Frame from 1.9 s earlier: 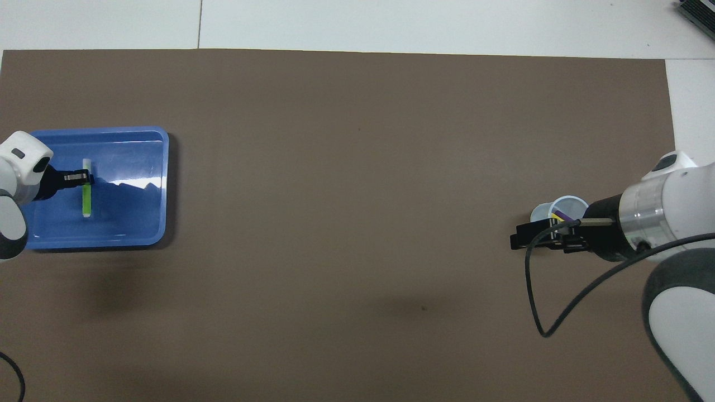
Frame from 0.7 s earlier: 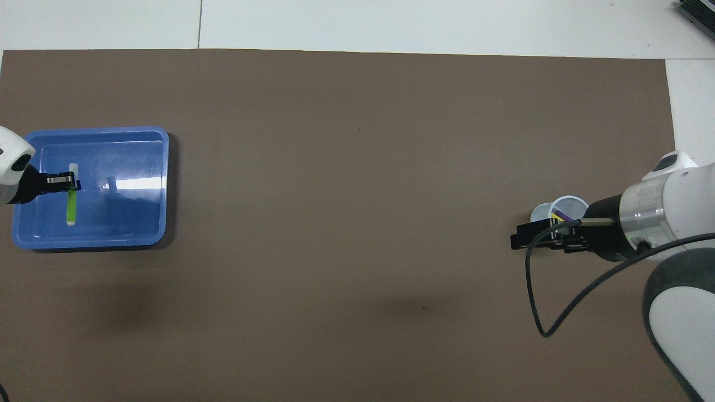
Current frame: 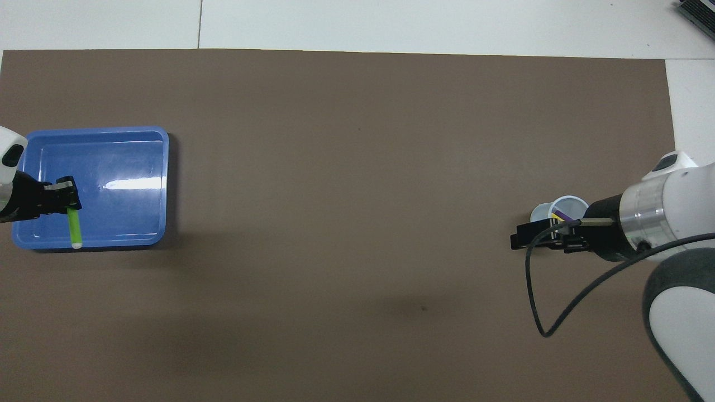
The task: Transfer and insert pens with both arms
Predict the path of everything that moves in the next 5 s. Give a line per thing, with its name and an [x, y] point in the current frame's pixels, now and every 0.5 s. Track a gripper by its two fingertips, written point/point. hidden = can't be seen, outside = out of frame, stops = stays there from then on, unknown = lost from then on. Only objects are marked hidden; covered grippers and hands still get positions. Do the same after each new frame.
green pen: [73, 219] [75, 217] [79, 200] [112, 196] [167, 201] [221, 211] [257, 224] [289, 240] [303, 249] [322, 263] [323, 264]
robot's left gripper: [75, 203]/[66, 207] [71, 203]/[64, 210] [72, 190]/[70, 200] [94, 186]/[94, 197] [165, 194]/[166, 205] [215, 208]/[217, 218] [246, 221]/[248, 231] [272, 235]/[274, 246] [294, 249]/[296, 260] [305, 257]/[307, 268] [305, 258]/[307, 269]
robot's right gripper: [567, 244]/[517, 241] [567, 244]/[517, 241] [567, 245]/[517, 241] [565, 246]/[515, 243] [551, 250]/[502, 248] [501, 253]/[452, 247] [459, 252]/[410, 240] [415, 255]/[366, 240] [376, 252]/[329, 230] [373, 251]/[327, 228] [373, 268]/[329, 249]

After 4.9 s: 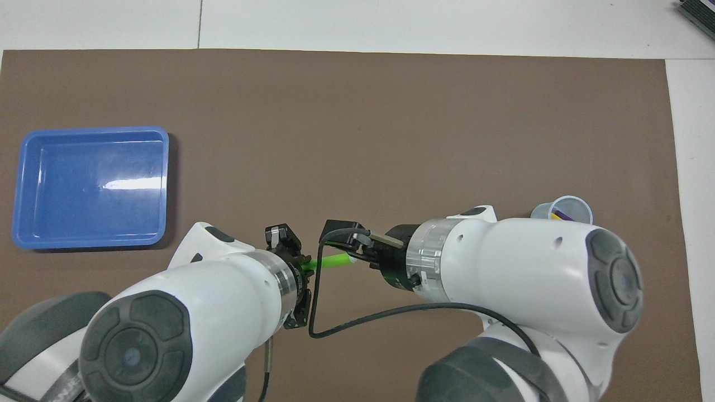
green pen: [323, 264] [323, 265] [325, 267] [328, 269] [333, 272] [336, 274] [337, 270] [340, 265] [368, 261] [457, 250] [534, 235]
robot's left gripper: [305, 258]/[307, 268] [306, 258]/[308, 269] [309, 260]/[312, 271] [311, 262]/[314, 272] [318, 267]/[320, 278] [318, 267]/[320, 278] [318, 267]/[321, 279] [318, 258]/[326, 295] [319, 254]/[325, 301] [291, 252]/[273, 297] [214, 215]/[184, 253]
robot's right gripper: [372, 266]/[329, 246] [368, 270]/[329, 254] [358, 272]/[328, 260] [359, 272]/[328, 259] [348, 269]/[335, 264] [348, 269]/[335, 264] [348, 268]/[336, 263] [350, 265]/[340, 262] [391, 257]/[381, 256] [458, 250]/[448, 250] [541, 231]/[531, 234]

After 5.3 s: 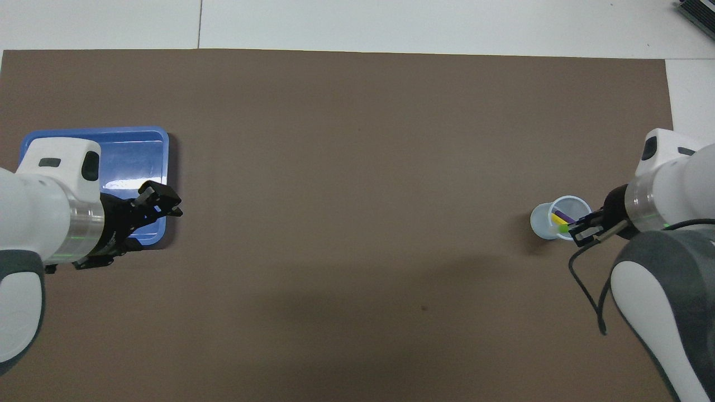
green pen: [580, 227] [589, 217] [586, 211] [578, 212] [563, 223] stops
robot's left gripper: [177, 209]/[142, 242] [115, 210]/[73, 231] [83, 229]/[33, 237] [98, 242]/[46, 244] [99, 243]/[44, 245] [101, 243]/[41, 245] [101, 243]/[41, 245] [101, 242]/[40, 244] [96, 236]/[35, 238] [89, 231]/[27, 232] [85, 222]/[26, 223]
robot's right gripper: [587, 221]/[578, 226] [607, 209]/[598, 215] [601, 203]/[593, 209] [588, 202]/[580, 207] [592, 200]/[570, 215] [644, 197]/[602, 226] [699, 224]/[643, 251] [711, 248]/[648, 271] [678, 221]/[620, 236] [662, 203]/[603, 214] [674, 194]/[614, 204]

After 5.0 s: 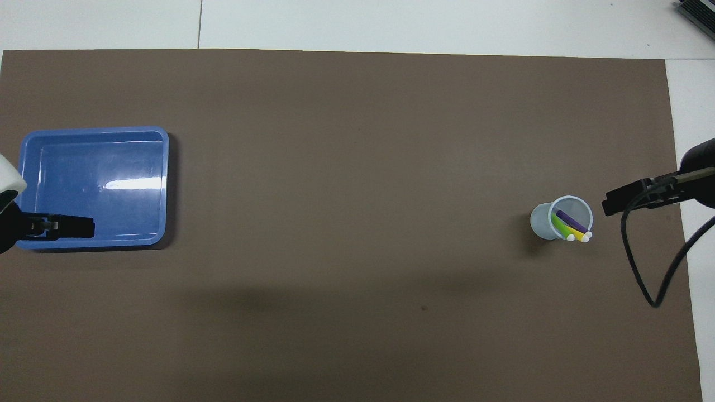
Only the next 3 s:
robot's left gripper: [86, 224]/[27, 225] [90, 205]/[33, 203] [93, 190]/[37, 189] [82, 173]/[23, 173] stops
robot's right gripper: [674, 194]/[614, 204] [682, 191]/[620, 202] [678, 190]/[614, 200] [674, 191]/[609, 200] [665, 193]/[602, 199] [684, 194]/[621, 196] [689, 194]/[626, 195]

